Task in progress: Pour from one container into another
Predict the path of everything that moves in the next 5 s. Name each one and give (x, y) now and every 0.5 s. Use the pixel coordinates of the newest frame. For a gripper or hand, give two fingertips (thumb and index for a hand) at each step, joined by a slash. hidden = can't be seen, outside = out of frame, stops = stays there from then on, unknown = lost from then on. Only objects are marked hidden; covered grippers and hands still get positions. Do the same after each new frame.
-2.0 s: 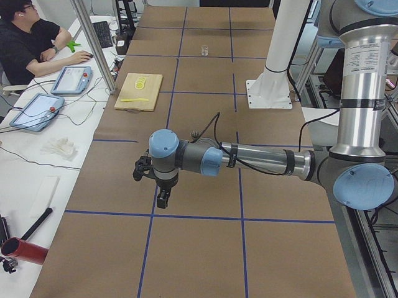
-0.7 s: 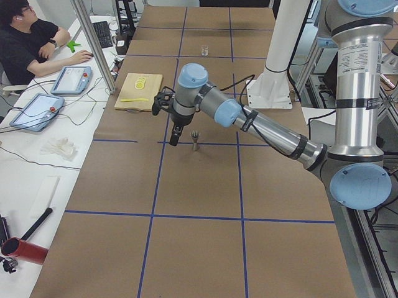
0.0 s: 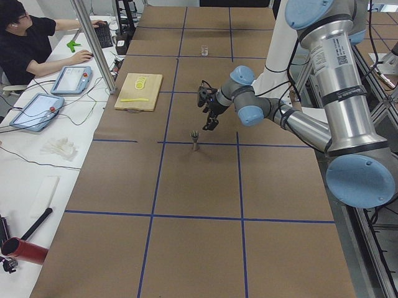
robot's left gripper: (204, 130)/(204, 114) (216, 138)/(213, 124) (214, 139)/(210, 125) (207, 141)/(204, 129) (204, 145)/(201, 132) (203, 144)/(200, 132) (201, 145)/(198, 133) (199, 146)/(196, 134) (196, 147)/(193, 135) (194, 148)/(191, 137) (191, 145)/(190, 142)
robot's right gripper: (196, 1)/outside outside outside (196, 4)/(197, 1) (204, 11)/(205, 7) (209, 16)/(211, 12) (212, 22)/(214, 18) (213, 28)/(216, 24) (215, 31)/(218, 26) (217, 34)/(219, 29) (219, 37)/(221, 32)

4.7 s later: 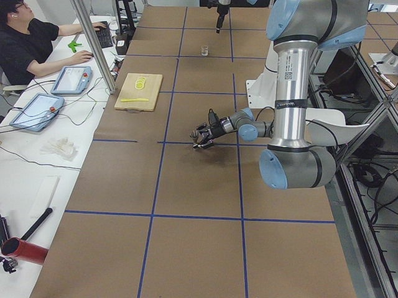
steel jigger: (195, 140) (195, 139) (194, 136) (193, 127) (192, 118) (191, 116) (190, 114) stops
hand on the left: (98, 29)/(106, 26) (98, 29)/(106, 26) (97, 30)/(104, 27) (92, 32)/(98, 29) (88, 34)/(91, 31) (75, 40)/(79, 39) (63, 46)/(66, 47) (51, 53)/(54, 56) stops
robot's left gripper: (193, 147)/(190, 138) (191, 145)/(190, 142) (190, 139)/(189, 136) (188, 127)/(187, 124) (188, 122)/(188, 119) (188, 119)/(189, 116) stops
robot's right gripper: (217, 35)/(220, 30) (219, 39)/(222, 33) (219, 39)/(221, 34) (217, 40)/(218, 34) (215, 44)/(215, 38) (213, 45)/(212, 38) (211, 50)/(210, 43) (209, 51)/(208, 44) (204, 54)/(203, 46) stops

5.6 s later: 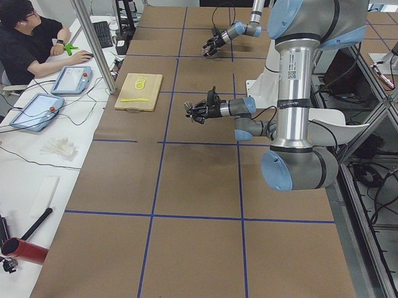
steel jigger: (190, 111) (190, 111) (190, 110) (191, 101) (193, 93) (197, 87) (201, 80) (202, 76) (201, 74) stops
small clear glass: (205, 50) (204, 49) (203, 48) (197, 44) (193, 41) (194, 42) (194, 43) (194, 45) (195, 47) stops
hand on the left: (50, 53)/(52, 57) (50, 53)/(52, 57) (50, 53)/(52, 57) (50, 53)/(52, 57) (50, 53)/(52, 57) (49, 53)/(52, 57) (49, 53)/(52, 57) (49, 53)/(52, 57) outside outside (8, 54)/(3, 54)
hand on the right: (86, 53)/(93, 55) (87, 53)/(93, 55) (87, 53)/(93, 55) (87, 53)/(93, 55) (86, 53)/(92, 54) (85, 52)/(91, 54) (84, 52)/(90, 54) (75, 50)/(81, 52) (55, 47)/(61, 49) (39, 51)/(43, 52) (32, 59)/(35, 60)
robot's left gripper: (186, 116)/(187, 113) (186, 116)/(187, 113) (186, 115)/(187, 112) (187, 109)/(188, 107) (190, 96)/(191, 93) (200, 83)/(202, 80) (203, 79)/(205, 77) (199, 80)/(201, 77) (197, 77)/(199, 75) (198, 75)/(200, 73) (201, 74)/(203, 72)
robot's right gripper: (204, 57)/(202, 50) (203, 56)/(202, 50) (200, 55)/(200, 51) (196, 50)/(195, 46) (189, 48)/(186, 43) (187, 51)/(183, 46) (190, 50)/(186, 46) (195, 53)/(190, 49) (196, 55)/(190, 50) stops

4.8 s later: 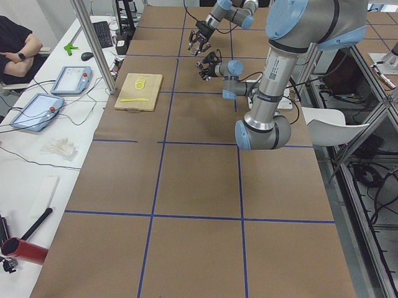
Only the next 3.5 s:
hand on the right: (30, 58)/(34, 59) (34, 60)/(38, 62) (36, 60)/(40, 61) (37, 57)/(41, 58) (40, 57)/(45, 56) (43, 57)/(48, 55) (38, 57)/(43, 57) (34, 58)/(38, 58)

